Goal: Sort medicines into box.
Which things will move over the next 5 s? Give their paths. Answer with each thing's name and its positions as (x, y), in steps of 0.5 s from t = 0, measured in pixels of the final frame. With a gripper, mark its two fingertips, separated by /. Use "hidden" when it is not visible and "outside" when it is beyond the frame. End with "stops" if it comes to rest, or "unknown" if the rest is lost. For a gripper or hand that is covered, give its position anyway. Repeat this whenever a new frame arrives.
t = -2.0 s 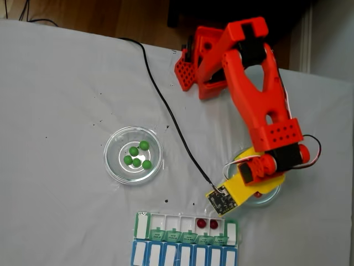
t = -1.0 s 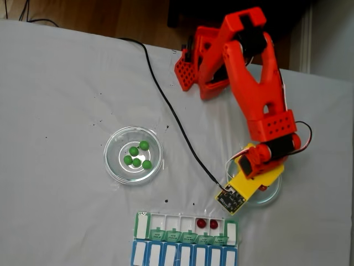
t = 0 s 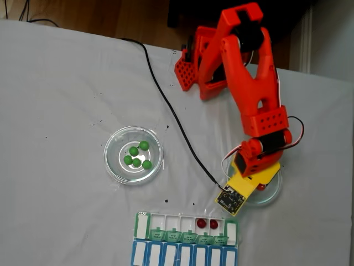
robot gripper: (256, 187)/(249, 181) (256, 186)/(249, 180) (256, 186)/(249, 180) (255, 187)/(248, 180) (256, 190)/(247, 181) (257, 193)/(248, 182) (256, 195)/(247, 183) (256, 195)/(247, 183) (256, 194)/(248, 183) (255, 193)/(248, 183) (254, 192)/(248, 183)

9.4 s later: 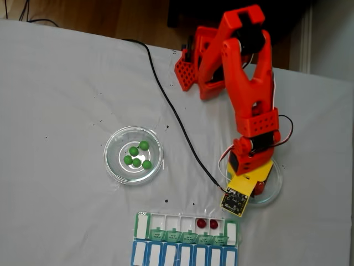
robot gripper: (256, 192)/(248, 182) (255, 192)/(247, 182) (254, 192)/(247, 182) (253, 189)/(247, 180) (252, 179)/(246, 172) (251, 178)/(244, 170) (249, 177)/(243, 168) (249, 175)/(243, 167) (249, 174)/(243, 165) (250, 174)/(244, 165) (252, 175)/(246, 166)

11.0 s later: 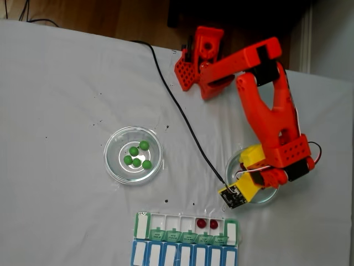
robot gripper: (248, 175)/(244, 171) (247, 182)/(243, 176) (245, 188)/(242, 182) (236, 196)/(233, 190) (213, 207)/(212, 200) (191, 217)/(191, 211) (186, 222)/(187, 215) (185, 224)/(186, 218) (189, 236)/(187, 220) (192, 240)/(189, 221) (203, 227)/(202, 216)

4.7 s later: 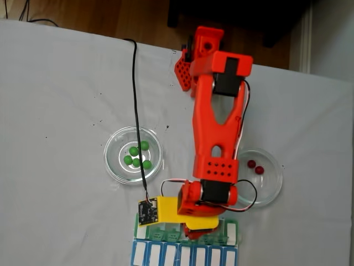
robot gripper: (192, 238)/(190, 221) (215, 216)/(214, 207) (251, 184)/(247, 177) (258, 173)/(253, 167) (258, 168)/(252, 162) (258, 164)/(253, 158) (260, 161)/(255, 155) (264, 159)/(258, 153) (269, 161)/(264, 155) (269, 165)/(263, 158) (265, 166)/(259, 160)

